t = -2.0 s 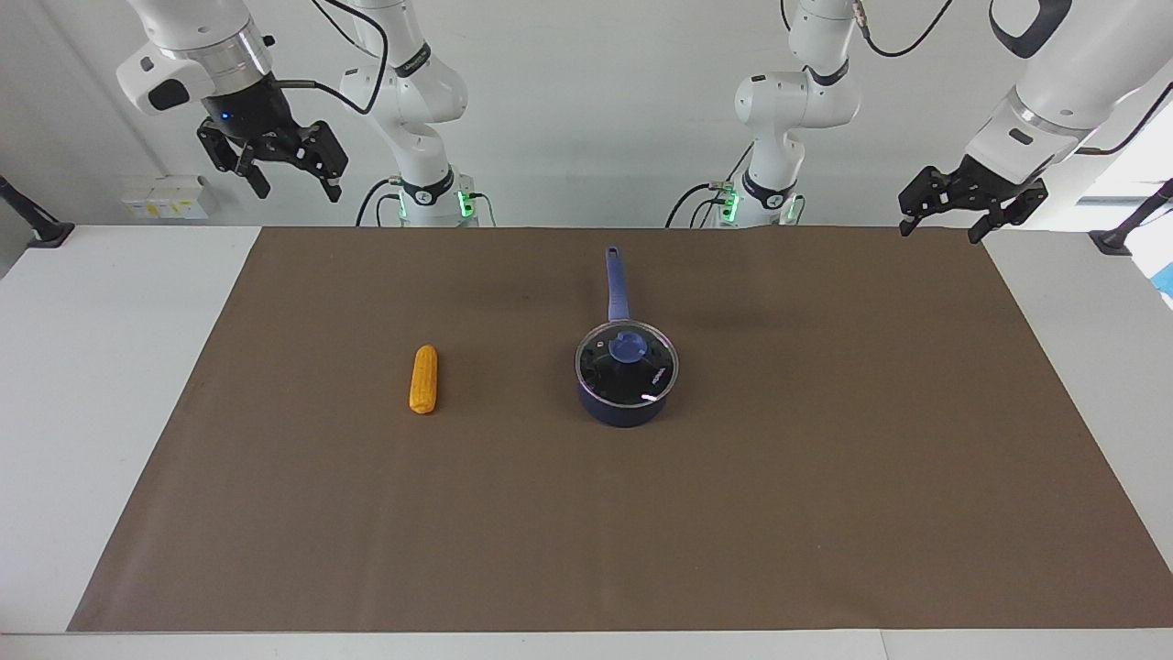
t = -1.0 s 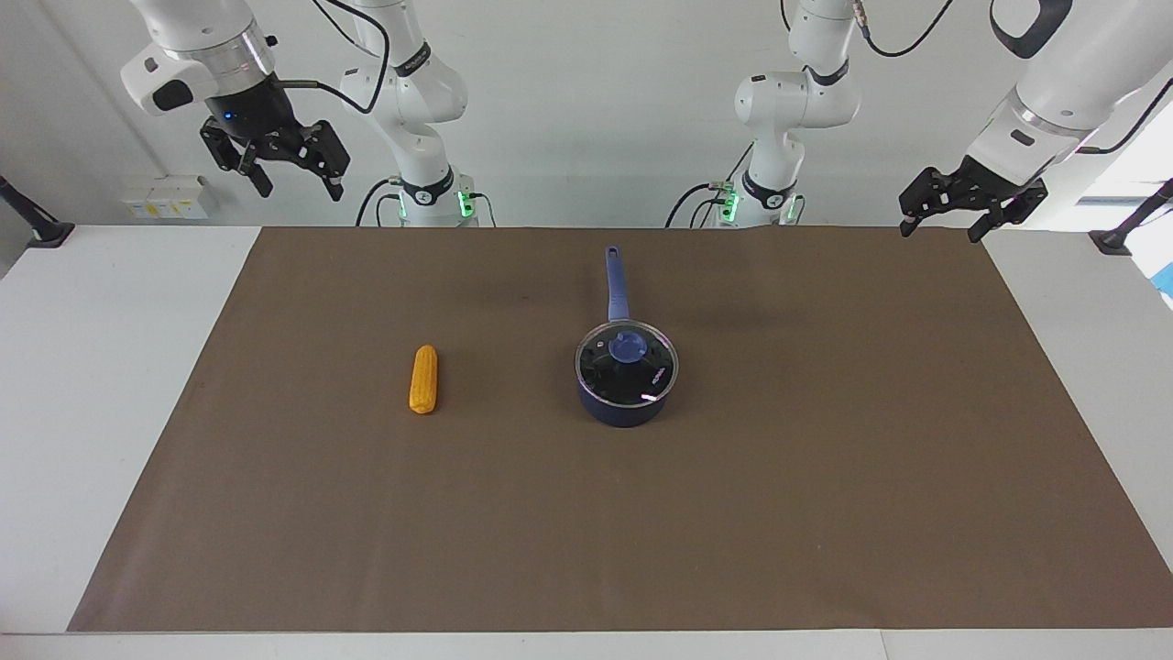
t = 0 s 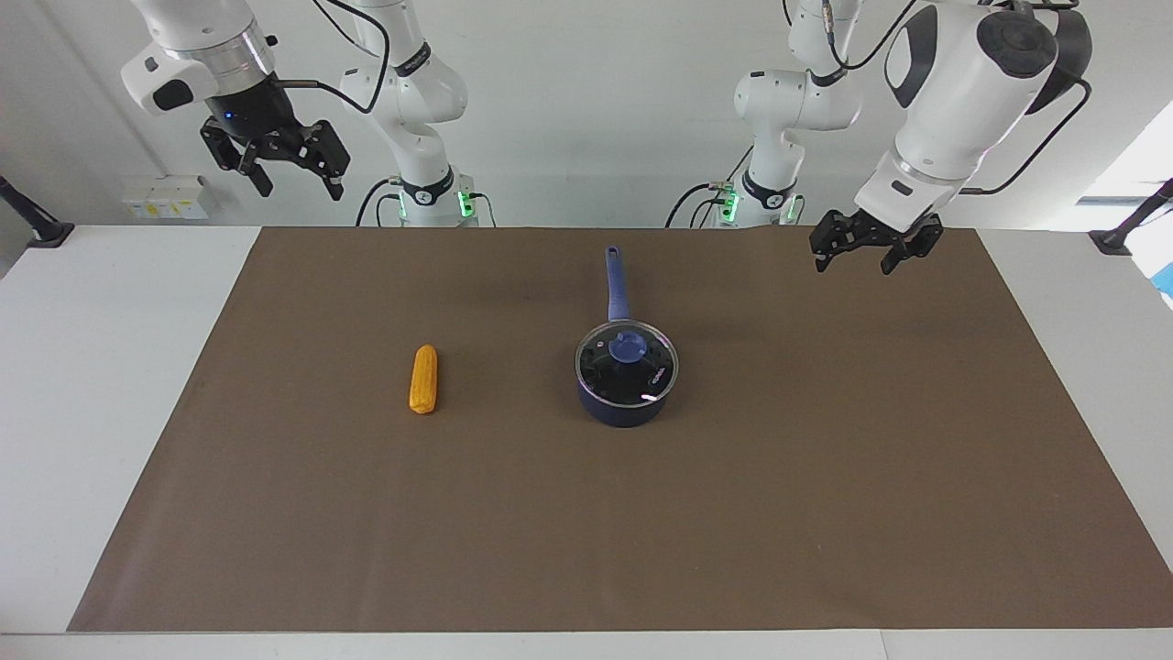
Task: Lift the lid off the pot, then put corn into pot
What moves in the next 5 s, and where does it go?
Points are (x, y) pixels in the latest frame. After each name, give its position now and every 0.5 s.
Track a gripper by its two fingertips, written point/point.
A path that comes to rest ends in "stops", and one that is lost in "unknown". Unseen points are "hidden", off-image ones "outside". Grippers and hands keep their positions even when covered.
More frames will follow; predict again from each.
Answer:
robot's left gripper: (823, 268)/(883, 269) (761, 299)/(819, 296) (698, 332)/(753, 326) (649, 353)/(701, 345) (605, 361)/(658, 353) (605, 361)/(657, 353) (598, 359)/(650, 353) (603, 360)/(654, 353) (606, 361)/(651, 355) (614, 362)/(644, 358) (625, 360)/(649, 356)
robot's right gripper: (269, 191)/(336, 195) (269, 191)/(336, 195) (270, 191)/(336, 195) (276, 219)/(342, 223) (307, 284)/(368, 286) (348, 357)/(405, 358) (373, 382)/(425, 382) (407, 387)/(456, 385) (411, 395)/(450, 391) (420, 395)/(440, 393) (413, 383)/(435, 381)

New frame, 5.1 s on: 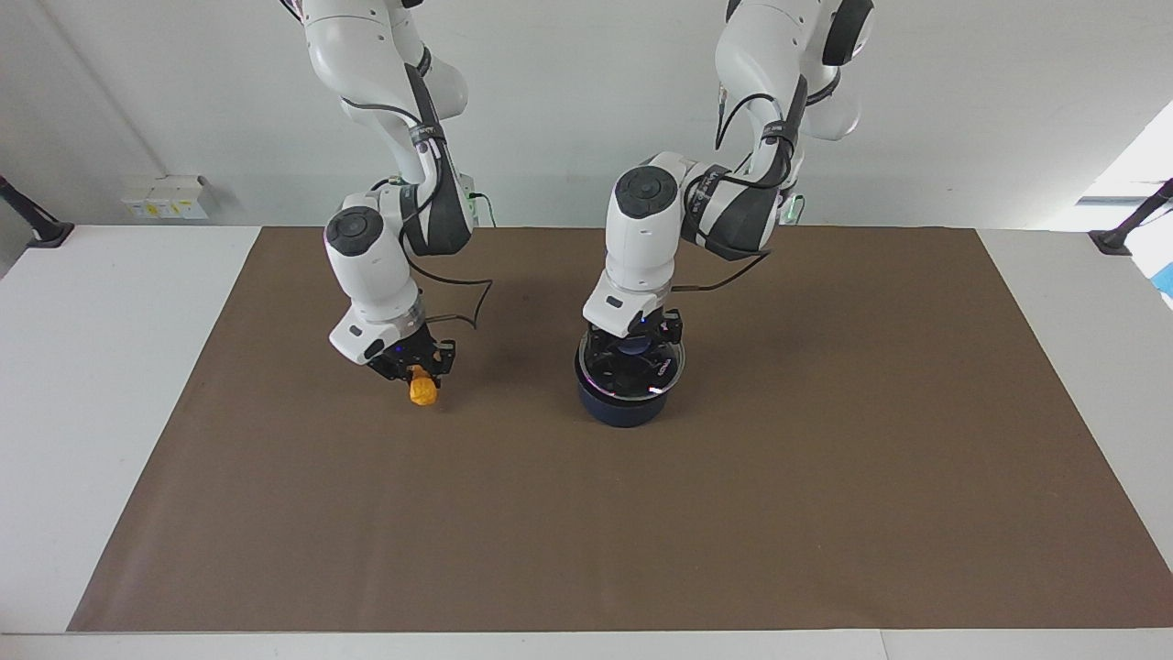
yellow corn cob: (422, 378) (440, 354) (569, 329) (615, 344) (620, 351) (623, 361) (627, 372) stops
glass lid with blue knob: (632, 359) (678, 365) (798, 385) (867, 385) (885, 379) (909, 375) (903, 386) (900, 389) (895, 393) (883, 398) (874, 400)
robot's left gripper: (633, 360)/(657, 356) (702, 373)/(726, 367) (791, 394)/(815, 388) (863, 392)/(885, 386) (904, 379)/(924, 372) (901, 388)/(920, 381) (899, 393)/(917, 386) (897, 396)/(915, 388) (887, 401)/(920, 388) (867, 408)/(911, 396) (868, 398)/(919, 390)
robot's right gripper: (413, 378)/(434, 376) (460, 349)/(483, 346) (560, 337)/(582, 334) (606, 354)/(626, 351) (612, 363)/(632, 361) (612, 373)/(632, 371) (617, 382)/(638, 379) (619, 390)/(640, 387) (617, 391)/(637, 388) (609, 389)/(649, 382) (614, 374)/(661, 368)

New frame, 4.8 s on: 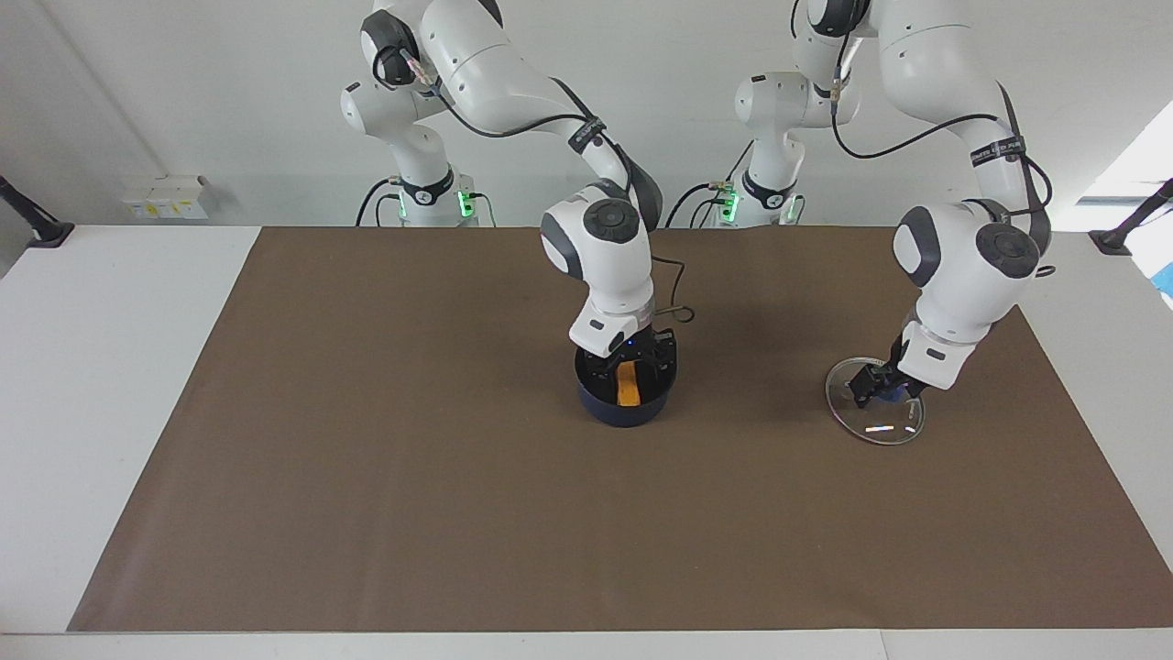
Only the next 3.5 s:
robot's left gripper: (863, 405)/(911, 395) (859, 384)/(913, 380) (865, 340)/(923, 341) (874, 293)/(934, 296) (887, 257)/(947, 259) (907, 244)/(968, 246) stops
robot's right gripper: (612, 385)/(656, 378) (596, 355)/(648, 350) (463, 336)/(522, 342) (336, 268)/(396, 278) (293, 221)/(354, 234) (281, 219)/(346, 230) stops

